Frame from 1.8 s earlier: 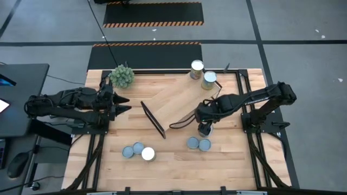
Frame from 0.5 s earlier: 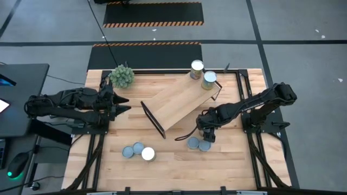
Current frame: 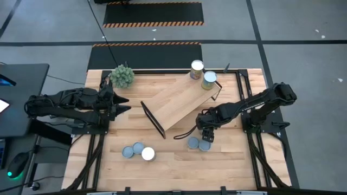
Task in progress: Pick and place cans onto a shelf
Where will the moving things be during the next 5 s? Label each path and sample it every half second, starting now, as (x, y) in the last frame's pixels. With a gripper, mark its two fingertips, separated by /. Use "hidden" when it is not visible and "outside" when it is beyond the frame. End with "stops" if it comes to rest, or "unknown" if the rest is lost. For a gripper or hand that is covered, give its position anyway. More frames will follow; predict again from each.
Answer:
tall blue-label can: (205, 130) (203, 115) (194, 102) (189, 91) (189, 88) (189, 87) stops
robot's right gripper: (204, 133)/(207, 123) (201, 117)/(209, 109) (192, 102)/(200, 95) (182, 94)/(190, 87) (184, 85)/(192, 77) (184, 85)/(193, 77) (184, 83)/(193, 75) (181, 81)/(189, 71) (196, 87)/(199, 73) (190, 92)/(190, 79) (191, 88)/(190, 75)

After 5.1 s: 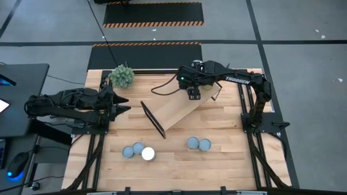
robot's right gripper: (190, 89)/(190, 76) (188, 87)/(192, 75) (187, 83)/(195, 73) (188, 84)/(192, 72) (194, 87)/(194, 75) (189, 87)/(194, 75) (184, 89)/(192, 79) (186, 90)/(188, 76) (189, 86)/(189, 73) (188, 80)/(189, 67) (186, 63)/(193, 52)

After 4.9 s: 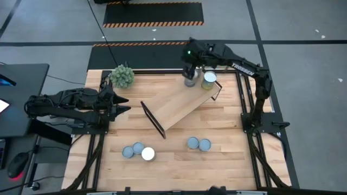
robot's left gripper: (129, 101)/(131, 108) (129, 100)/(131, 107) (129, 99)/(131, 106) (129, 99)/(131, 106) (129, 99)/(131, 106) (129, 99)/(131, 106) (129, 99)/(131, 106) (130, 107)/(130, 114) (129, 126)/(127, 135) (134, 140)/(130, 151) (144, 148)/(140, 160)
robot's right gripper: (185, 67)/(191, 56) (192, 54)/(201, 46) (191, 56)/(199, 49) (193, 60)/(201, 52) (195, 58)/(203, 50) (185, 61)/(192, 51) (172, 74)/(177, 63) (162, 99)/(165, 85) (169, 129)/(171, 114) (175, 141)/(178, 126) (187, 146)/(189, 131)

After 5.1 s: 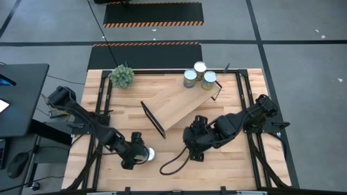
tall green-label can: (149, 154) (155, 159) (163, 159) (172, 158) (178, 159) (180, 160) (183, 161) (183, 161) (183, 161) (184, 159) hidden
robot's left gripper: (145, 149)/(142, 161) (153, 156)/(151, 168) (160, 155)/(161, 166) (168, 155)/(169, 167) (177, 155)/(179, 167) (174, 158)/(175, 170) (164, 154)/(165, 163) (158, 150)/(159, 158) (156, 150)/(156, 157) (155, 149)/(156, 157) (156, 147)/(157, 154)
robot's right gripper: (188, 147)/(190, 132) (191, 154)/(192, 138) (200, 170)/(200, 154) (192, 172)/(194, 156) (188, 169)/(188, 152) (190, 169)/(185, 152) (186, 169)/(179, 153) (186, 170)/(177, 156) (187, 169)/(178, 156) (187, 166)/(180, 156) (191, 149)/(189, 136)

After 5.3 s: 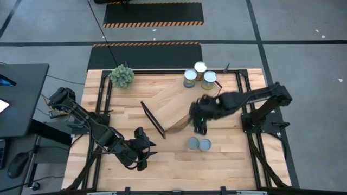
tall green-label can: hidden (197, 99) (198, 93) (198, 89) hidden hidden hidden hidden (199, 88) stops
robot's left gripper: (156, 145)/(157, 152) (156, 145)/(157, 152) (156, 145)/(157, 153) (156, 146)/(157, 153) (156, 146)/(157, 153) (156, 146)/(157, 153) (156, 146)/(157, 153) (156, 146)/(157, 153) (156, 146)/(157, 153) (156, 146)/(157, 153) (151, 156)/(151, 163)
robot's right gripper: (193, 124)/(196, 112) (194, 102)/(200, 92) (194, 96)/(200, 86) (194, 95)/(201, 83) (195, 95)/(200, 83) (195, 94)/(200, 81) (195, 94)/(200, 80) (196, 94)/(200, 80) (198, 91)/(202, 77) (197, 89)/(202, 74) (199, 92)/(205, 77)

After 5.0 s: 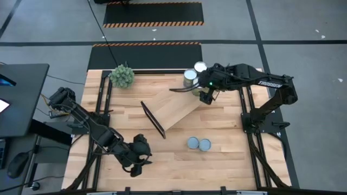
short silver can: (205, 145) (205, 145) (205, 145) (205, 145) (205, 145) (205, 145) (204, 137) (204, 128) (197, 113) (189, 103) hidden
robot's left gripper: (151, 156)/(151, 163) (148, 153)/(149, 160) (150, 150)/(151, 156) (150, 150)/(151, 156) (150, 150)/(151, 156) (150, 149)/(151, 156) (153, 150)/(155, 156) (154, 132)/(156, 138) (154, 110)/(156, 117) (154, 100)/(155, 107) (153, 97)/(154, 104)
robot's right gripper: (199, 92)/(205, 77) (196, 112)/(202, 97) (198, 143)/(201, 128) (202, 151)/(204, 136) (202, 151)/(203, 137) (203, 150)/(204, 138) (208, 147)/(209, 136) (205, 136)/(207, 125) (197, 117)/(202, 106) (184, 106)/(190, 97) (181, 101)/(189, 94)

